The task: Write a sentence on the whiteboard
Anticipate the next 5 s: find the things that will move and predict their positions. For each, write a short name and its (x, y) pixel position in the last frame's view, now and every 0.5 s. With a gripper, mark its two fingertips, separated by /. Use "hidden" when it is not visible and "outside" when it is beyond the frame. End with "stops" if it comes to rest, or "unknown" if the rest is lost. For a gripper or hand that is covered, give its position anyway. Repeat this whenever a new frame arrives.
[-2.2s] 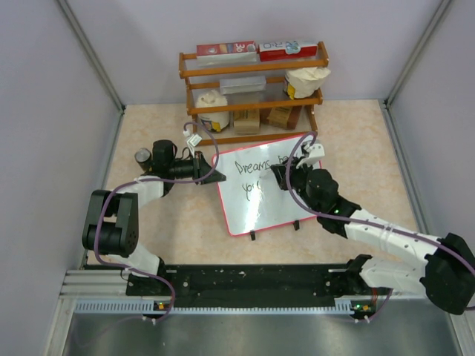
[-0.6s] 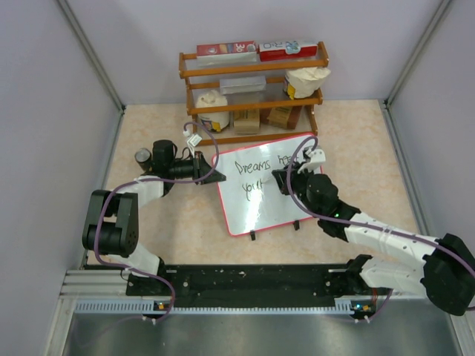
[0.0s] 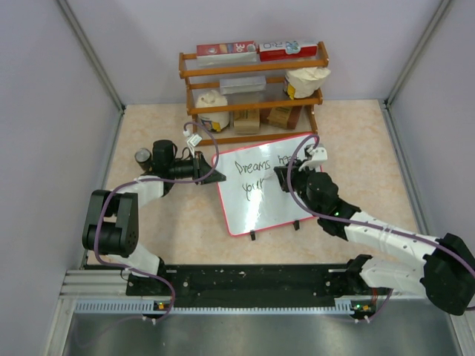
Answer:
white marker pen: (273, 171) (275, 172) (282, 166) (288, 170) (290, 176) (291, 178) stops
robot's right gripper: (277, 167)/(278, 167) (279, 169)/(280, 169) (286, 157)/(287, 157) (293, 166)/(294, 166) (293, 170)/(294, 170) (294, 172)/(295, 172) stops

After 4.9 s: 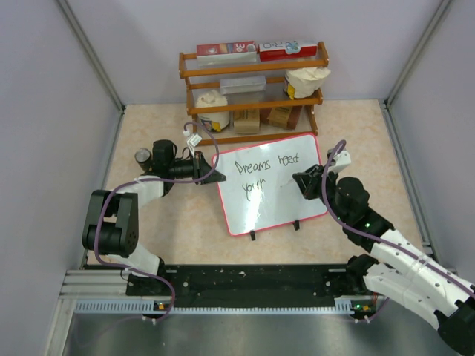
white marker pen: (292, 179) (292, 179) (292, 179) (291, 178) (289, 176) (286, 174) (285, 173) (286, 174) (287, 175) (288, 174) (292, 165)
robot's right gripper: (296, 174)/(297, 173) (296, 174)/(297, 173) (296, 173)/(297, 173) (295, 173)/(296, 173) (290, 172)/(291, 172) (286, 168)/(287, 168) (289, 166)/(290, 166) (289, 165)/(289, 165) (288, 171)/(288, 171) (291, 170)/(292, 170) (296, 159)/(297, 159)

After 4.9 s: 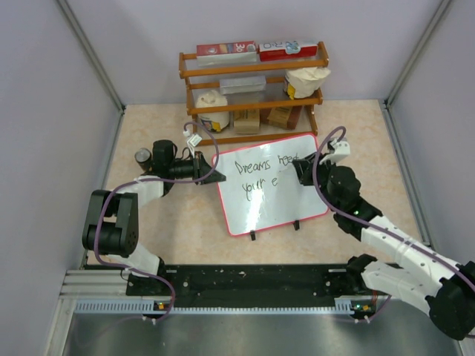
white marker pen: (292, 165) (292, 165) (290, 167) (290, 175) (289, 180) (288, 174) (289, 170) (292, 168) (296, 165) (298, 163) (296, 161)
robot's right gripper: (296, 160)/(297, 160) (295, 160)/(296, 160) (293, 163)/(294, 163) (293, 171)/(294, 171) (292, 178)/(293, 177) (290, 166)/(291, 166) (292, 166)/(293, 166) (294, 165)/(295, 165) (301, 160)/(302, 160) (303, 159)/(304, 159) (300, 156)/(301, 156)

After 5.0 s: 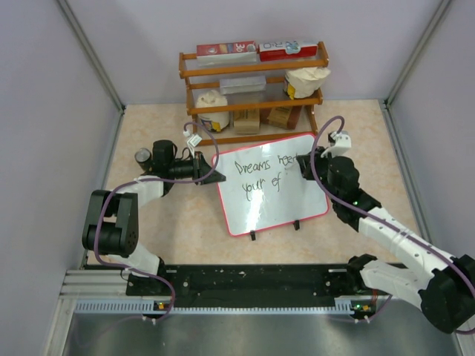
white marker pen: (296, 161) (293, 164) (293, 171) (293, 178) (292, 176) (292, 173) (296, 171) stops
robot's right gripper: (300, 156)/(301, 156) (297, 160)/(298, 160) (297, 169)/(298, 169) (297, 176)/(298, 176) (294, 172)/(295, 172) (296, 168)/(297, 168) (299, 166)/(300, 166) (305, 163)/(306, 163) (302, 165)/(303, 165) (304, 170)/(305, 170) (306, 169)/(307, 169)

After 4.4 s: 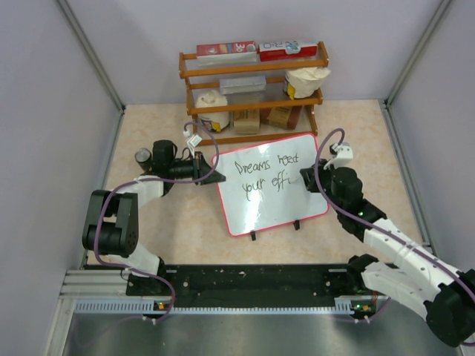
white marker pen: (300, 174) (299, 171) (299, 169) (301, 167) (304, 167) (305, 171) (305, 174) (305, 172) (306, 169) stops
robot's right gripper: (303, 170)/(304, 170) (306, 169)/(307, 169) (303, 164)/(304, 165) (306, 161)/(307, 161) (308, 162)/(309, 162) (309, 167)/(310, 167) (309, 171)/(309, 171) (308, 167)/(309, 167) (310, 165)/(311, 165) stops

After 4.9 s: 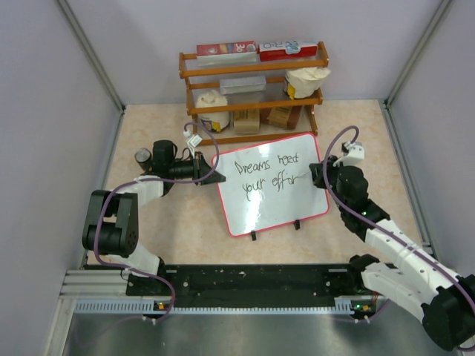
white marker pen: (309, 168) (308, 168) (308, 168) (308, 168) (312, 167) (313, 166) (310, 164) (310, 167) (312, 171) (314, 174) (317, 177)
robot's right gripper: (313, 164)/(314, 165) (313, 159)/(314, 159) (311, 161)/(312, 161) (312, 164)/(312, 164) (318, 163)/(319, 163) (318, 162)/(319, 162) (314, 160)/(315, 160) (314, 163)/(315, 164) (314, 169)/(315, 169) (317, 171)/(318, 171) (322, 168)/(323, 169)

